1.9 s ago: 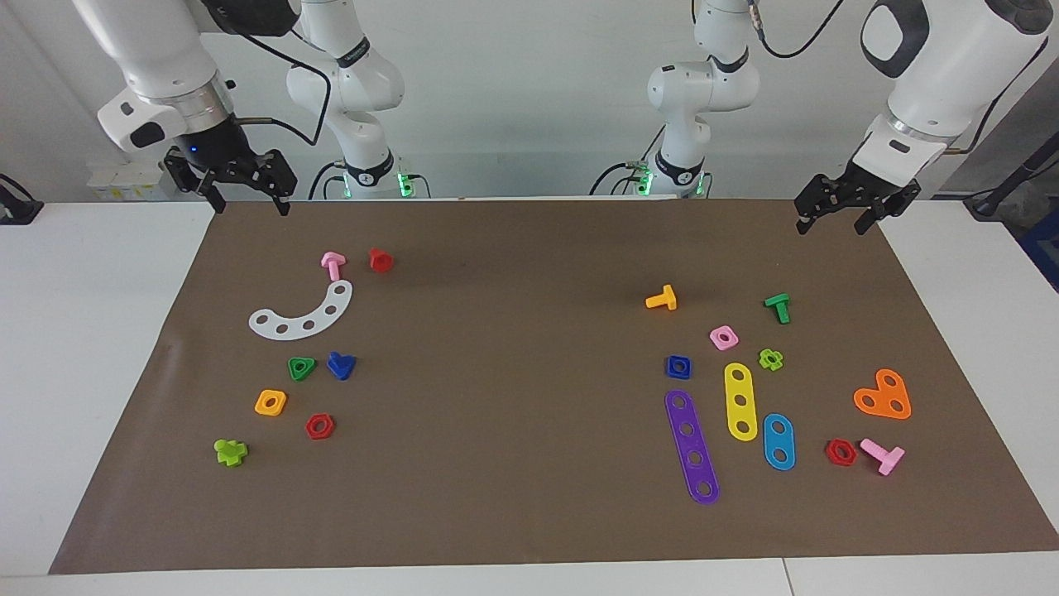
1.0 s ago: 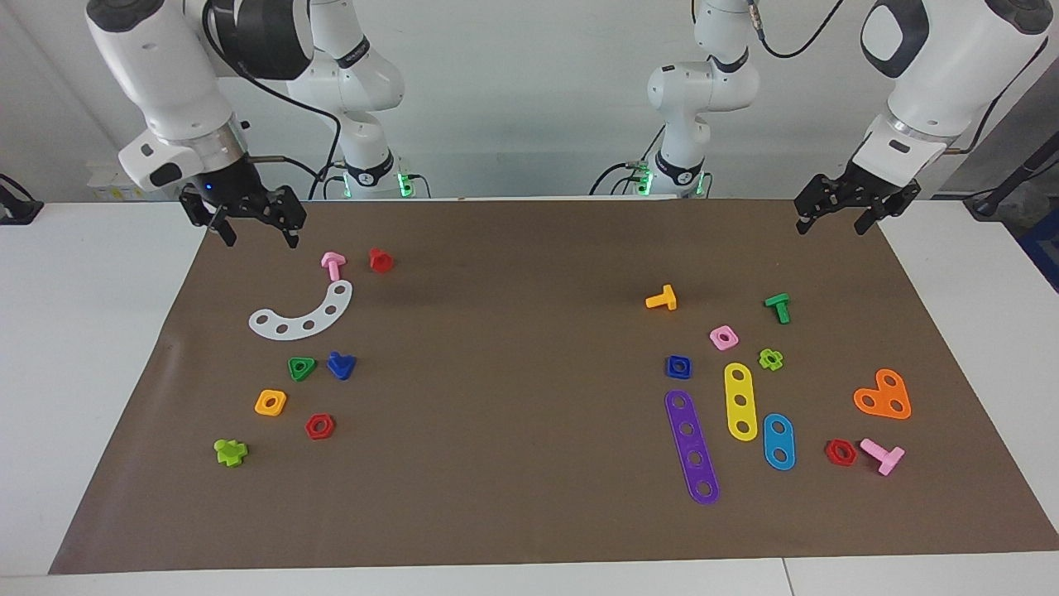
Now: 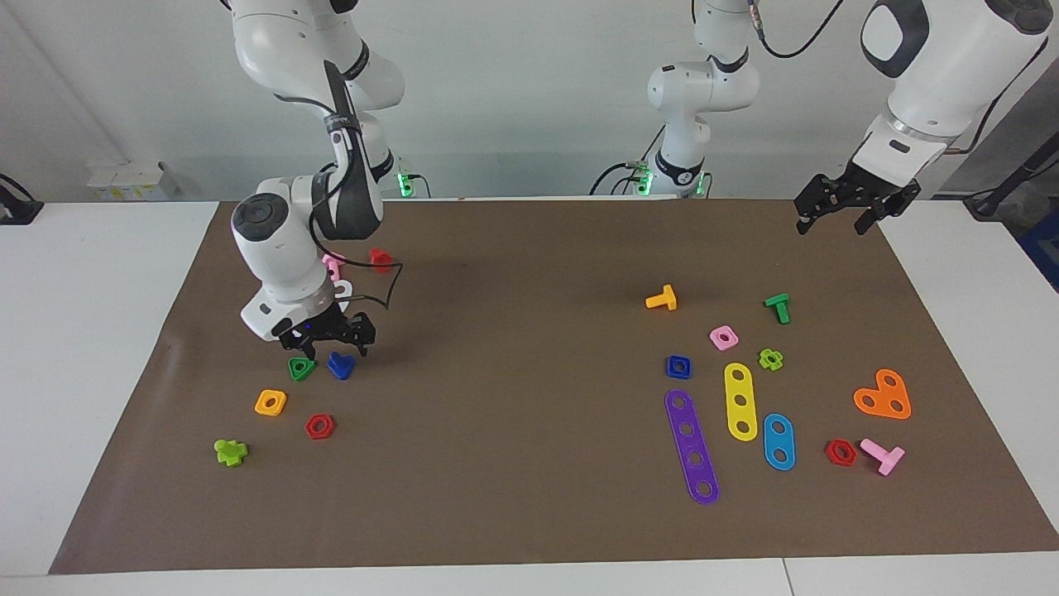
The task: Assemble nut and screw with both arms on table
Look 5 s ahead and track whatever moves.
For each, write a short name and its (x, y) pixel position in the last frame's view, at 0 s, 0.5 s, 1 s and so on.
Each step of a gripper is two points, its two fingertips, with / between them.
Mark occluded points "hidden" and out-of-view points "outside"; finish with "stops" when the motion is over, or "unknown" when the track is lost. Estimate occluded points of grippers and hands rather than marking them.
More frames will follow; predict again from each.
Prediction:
blue screw: (341, 366) (341, 366) (341, 366) (339, 366) (333, 367) (405, 350) (538, 356) (551, 364) stops
robot's right gripper: (314, 357)/(358, 352) (325, 361)/(350, 358) (328, 363)/(348, 361) (331, 364)/(340, 363) (324, 364)/(335, 363) (401, 343)/(412, 344) (530, 352)/(540, 353) (547, 361)/(557, 362) (546, 364)/(556, 365) (513, 354)/(557, 361) (373, 330)/(426, 342)

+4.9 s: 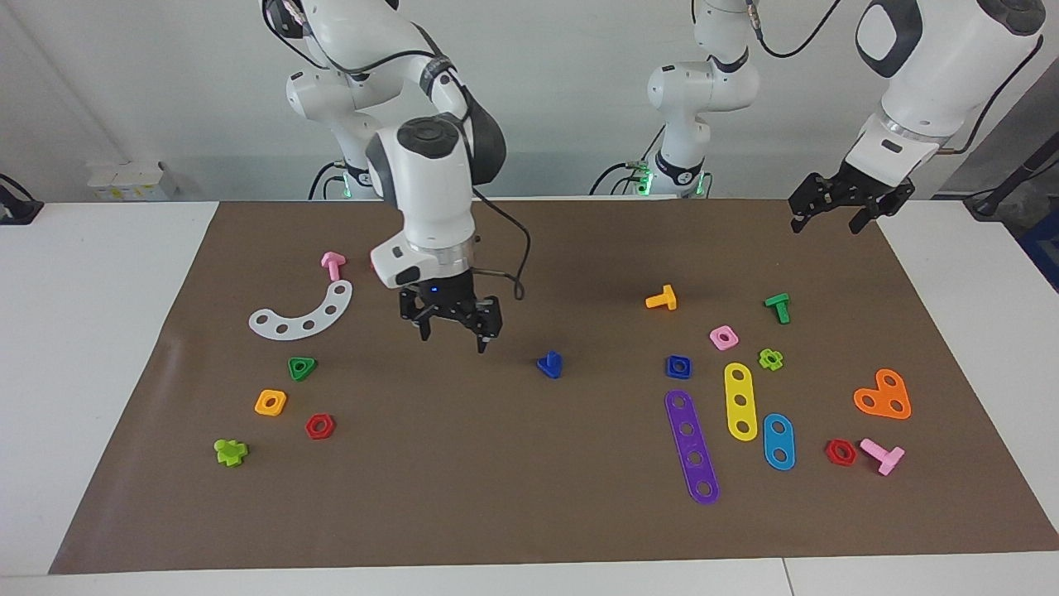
blue square nut: (678, 366) (678, 366) (678, 366) (678, 366) (678, 366) (678, 366) (679, 367) (678, 368) (663, 364) (612, 350) (575, 349)
robot's left gripper: (795, 229)/(850, 229) (717, 271)/(769, 273) (675, 343)/(721, 346) (662, 365)/(704, 372) (661, 363)/(699, 370) (665, 364)/(695, 370) (667, 365)/(692, 370) (669, 365)/(691, 370) (660, 362)/(682, 365) (604, 351)/(627, 351) (564, 347)/(587, 346)
robot's right gripper: (389, 332)/(441, 345) (275, 281)/(331, 292) (231, 214)/(289, 224) (232, 208)/(291, 213) (227, 208)/(288, 212) (230, 210)/(289, 214) (230, 223)/(289, 227) stops

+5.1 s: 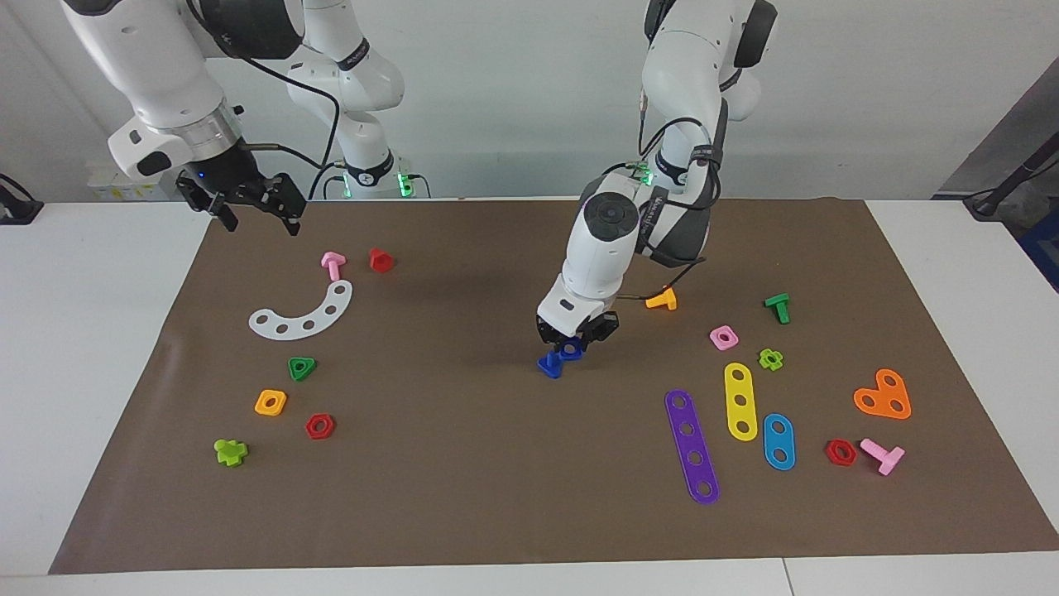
blue square nut: (569, 349) (555, 348) (551, 346) (548, 345) (546, 344) (548, 344) (552, 345) (554, 349) (553, 352) stops
robot's left gripper: (559, 349)/(582, 348) (538, 348)/(562, 348) (539, 348)/(562, 347) (536, 347)/(558, 346) (534, 346)/(557, 346) (535, 346)/(557, 346) (540, 347)/(562, 346) (541, 350)/(564, 348) stops

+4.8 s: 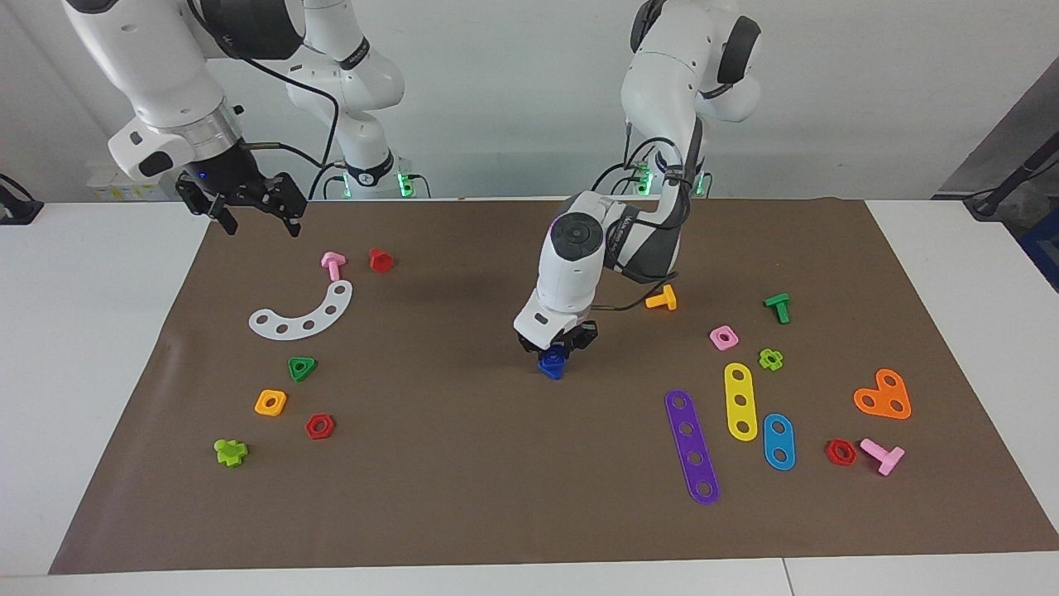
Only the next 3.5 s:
robot's left gripper: (541, 357)/(563, 356) (541, 359)/(563, 357) (534, 358)/(570, 356) (574, 371)/(611, 365) (708, 329)/(749, 324) (794, 272)/(837, 273) (801, 225)/(849, 226) (795, 223)/(851, 222)

